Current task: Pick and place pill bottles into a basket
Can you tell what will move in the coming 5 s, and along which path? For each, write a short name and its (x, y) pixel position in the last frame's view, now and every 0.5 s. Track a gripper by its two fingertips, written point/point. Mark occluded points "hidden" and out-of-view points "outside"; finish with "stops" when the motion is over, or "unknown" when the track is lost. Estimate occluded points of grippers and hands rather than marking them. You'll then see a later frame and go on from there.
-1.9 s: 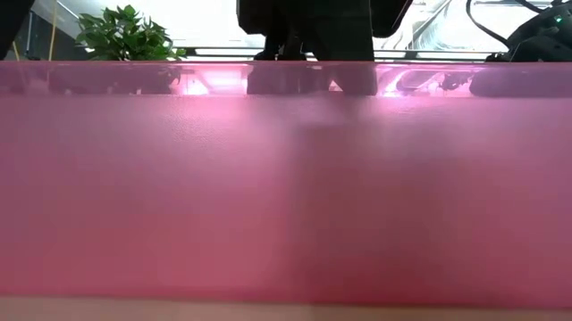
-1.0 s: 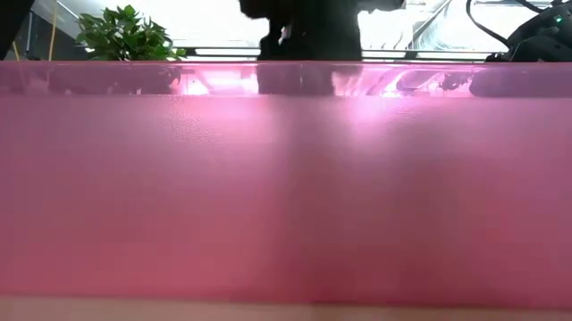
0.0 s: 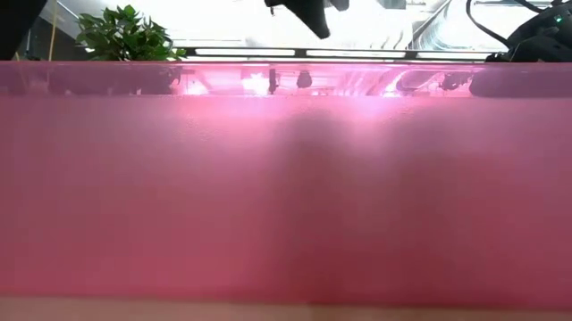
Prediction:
left gripper: (324, 37)/(343, 10) (292, 28)/(308, 12) outside outside outside outside outside outside (235, 81)/(238, 59) (236, 99)/(242, 78) (240, 114)/(254, 100)

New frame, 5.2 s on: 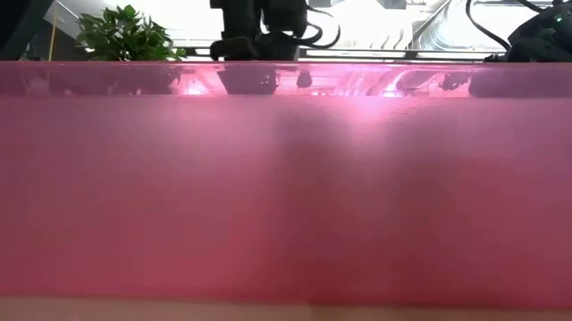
left gripper: (241, 120)/(259, 109) (250, 129)/(266, 119) (252, 150)/(273, 141) (253, 153)/(275, 144) (255, 157)/(277, 149) (255, 162)/(279, 155) (256, 167)/(281, 161) (256, 169)/(279, 164) (256, 169)/(279, 164) (263, 161)/(284, 156) (265, 139)/(285, 133)

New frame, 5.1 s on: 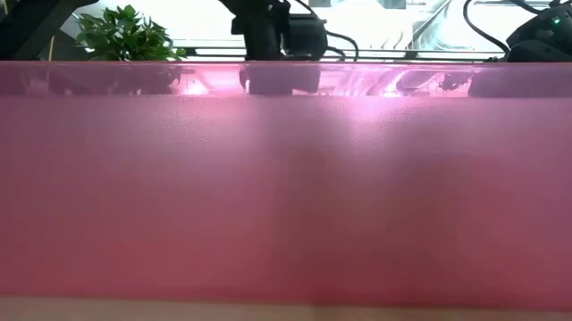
amber pill bottle: hidden hidden (270, 37) (269, 22) (273, 13) hidden (235, 0) (224, 6) (201, 36) (186, 79) hidden
left gripper: (265, 134)/(285, 128) (266, 82)/(288, 92) (267, 31)/(290, 56) (261, 0)/(290, 36) outside outside outside (213, 0)/(225, 9) (199, 28)/(210, 44) (188, 79)/(203, 85) (173, 121)/(187, 120)

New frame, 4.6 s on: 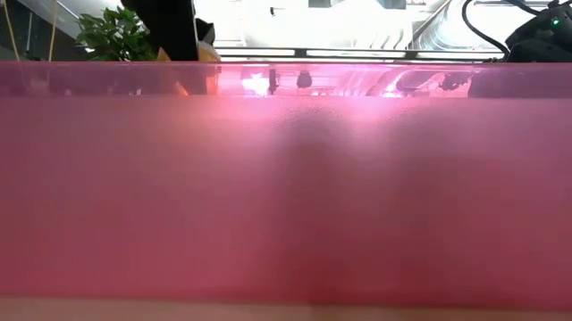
left gripper: (186, 89)/(202, 93) (170, 129)/(183, 127) (164, 144)/(178, 139) (160, 159)/(175, 152) (156, 167)/(172, 159) (150, 168)/(181, 158) (169, 144)/(192, 125) (206, 99)/(215, 74) (272, 14)/(275, 0) outside outside

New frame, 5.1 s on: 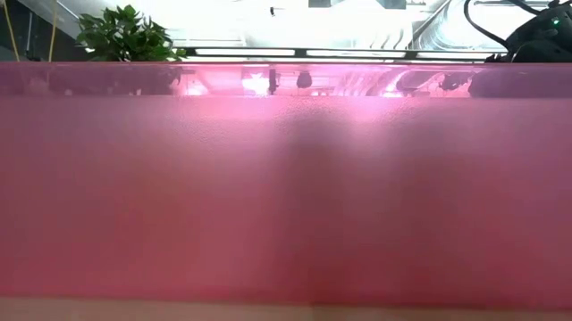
left gripper: outside outside (276, 43)/(282, 28) (287, 76)/(291, 65) (286, 89)/(296, 73) (278, 109)/(304, 92) (279, 130)/(299, 119) (287, 143)/(307, 135) (289, 146)/(310, 138) (291, 152)/(312, 145) (291, 153)/(313, 146)

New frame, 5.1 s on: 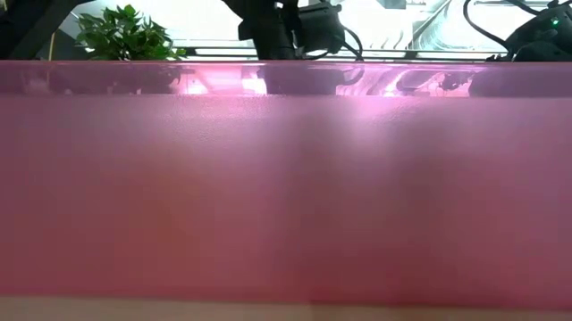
left gripper: (291, 153)/(313, 146) (290, 160)/(312, 152) (290, 166)/(311, 159) (296, 166)/(317, 159) (295, 167)/(317, 160) (293, 170)/(314, 163) (294, 170)/(315, 163) (294, 170)/(316, 163) (295, 169)/(316, 162) (295, 174)/(316, 167) (295, 175)/(316, 168)

